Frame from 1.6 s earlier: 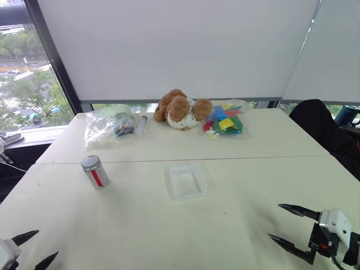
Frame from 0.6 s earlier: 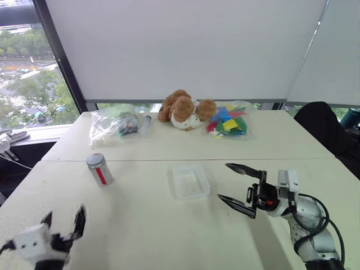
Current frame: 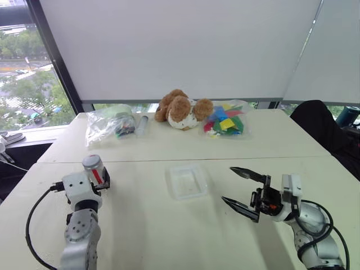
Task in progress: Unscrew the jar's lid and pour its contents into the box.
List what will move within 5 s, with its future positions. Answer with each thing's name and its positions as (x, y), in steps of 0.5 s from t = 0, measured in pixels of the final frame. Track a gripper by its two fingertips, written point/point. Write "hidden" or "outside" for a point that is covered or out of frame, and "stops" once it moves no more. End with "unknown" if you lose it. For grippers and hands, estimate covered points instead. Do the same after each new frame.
silver jar with red stripe: (97, 172) (97, 172) (98, 171) (123, 173) (160, 184) (170, 187) (172, 192) (173, 192) (174, 193) (182, 207) (174, 196)
silver screw lid with red mark: (91, 161) (91, 161) (93, 160) (119, 162) (157, 169) (168, 173) (170, 177) (171, 178) (173, 179) (181, 193) (172, 181)
left gripper: (82, 172)/(105, 167) (86, 169)/(106, 164) (90, 165)/(108, 162) (119, 166)/(134, 170) (159, 173)/(172, 187) (168, 177)/(181, 192) (171, 181)/(184, 197) (171, 181)/(185, 198) (173, 181)/(186, 199) (183, 194)/(193, 217) (174, 183)/(185, 202)
right gripper: (229, 168)/(221, 196) (230, 168)/(221, 197) (230, 168)/(220, 196) (205, 159)/(196, 186) (164, 152)/(158, 178) (157, 158)/(152, 181) (159, 168)/(158, 181) (165, 164)/(163, 191) (163, 168)/(162, 188) (165, 186)/(178, 209) (168, 158)/(173, 188)

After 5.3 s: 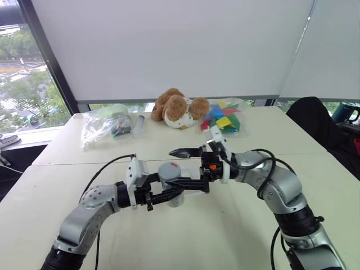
silver screw lid with red mark: (169, 172) (172, 173) (170, 174) (171, 174) (171, 175) (171, 175) (171, 176) (174, 177) stops
left gripper: (170, 175)/(183, 190) (172, 176)/(186, 191) (172, 178)/(184, 192) (172, 178)/(184, 193) (172, 178)/(184, 193) (171, 179)/(184, 193) (172, 179)/(185, 194) (175, 180)/(188, 196) stops
right gripper: (168, 154)/(165, 182) (161, 152)/(156, 180) (177, 154)/(174, 179) (173, 155)/(170, 180) (169, 156)/(167, 181) (171, 157)/(168, 181) (177, 155)/(175, 179) (162, 157)/(158, 183) (162, 158)/(159, 185) (168, 158)/(167, 184) (166, 162)/(167, 188)

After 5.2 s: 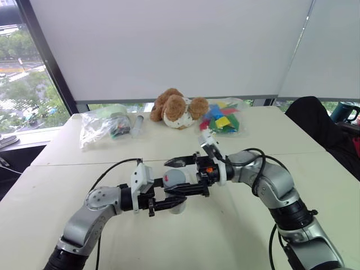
silver jar with red stripe: (175, 192) (175, 192) (167, 184) (158, 174) (148, 163) (164, 157) (183, 147) (182, 148) (160, 140) (102, 176) (70, 185)
silver screw lid with red mark: (174, 178) (178, 155) (212, 160) (243, 176) (273, 191) (278, 192) (277, 191) (279, 192) (276, 191) hidden hidden
left gripper: (174, 182)/(187, 198) (174, 181)/(187, 197) (166, 173)/(178, 189) (157, 164)/(169, 177) (148, 154)/(159, 166) (168, 148)/(175, 161) (184, 143)/(192, 143) (183, 147)/(192, 150) (157, 142)/(164, 129) (96, 172)/(112, 170) (62, 181)/(79, 177)
right gripper: (164, 165)/(164, 191) (168, 148)/(170, 161) (200, 147)/(199, 160) (227, 154)/(221, 173) (254, 162)/(243, 185) (242, 173)/(233, 197) (246, 175)/(235, 196) (243, 170)/(230, 191) (241, 167)/(228, 188) (223, 164)/(215, 192) (222, 170)/(215, 196)

